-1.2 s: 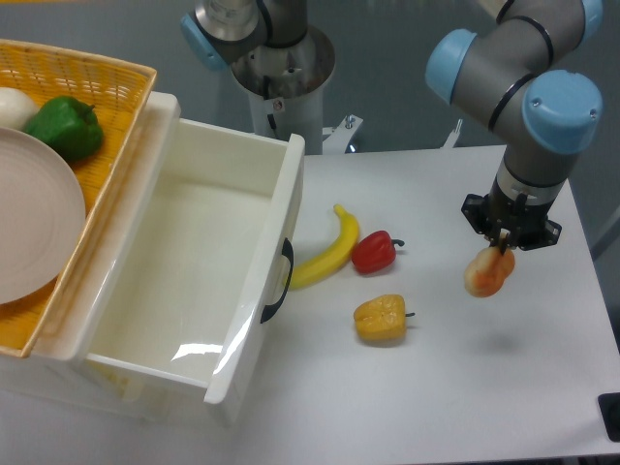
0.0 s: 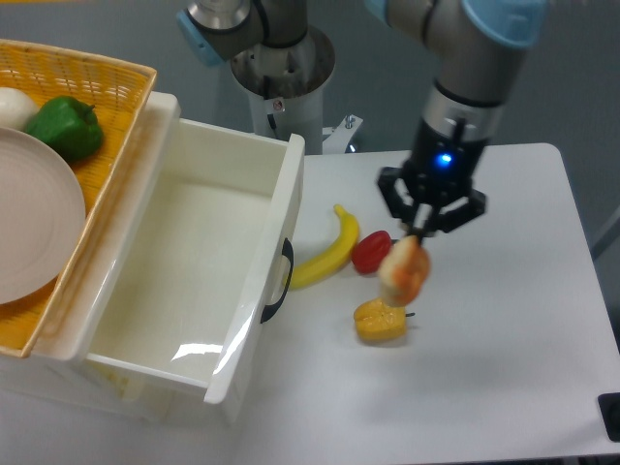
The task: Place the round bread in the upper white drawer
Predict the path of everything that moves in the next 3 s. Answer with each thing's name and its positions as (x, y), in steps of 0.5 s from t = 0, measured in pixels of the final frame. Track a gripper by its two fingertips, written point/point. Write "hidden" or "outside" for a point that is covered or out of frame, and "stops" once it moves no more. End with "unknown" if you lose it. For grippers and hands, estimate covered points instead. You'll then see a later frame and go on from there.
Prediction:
round bread: (404, 272) (285, 250) (241, 253) (206, 257) (228, 253) (242, 251) (242, 251)
gripper: (407, 246)/(407, 246) (289, 223)/(289, 223) (218, 231)/(206, 225) (228, 238)/(168, 204) (243, 243)/(184, 211) (350, 244)/(289, 221) (470, 243)/(412, 220)

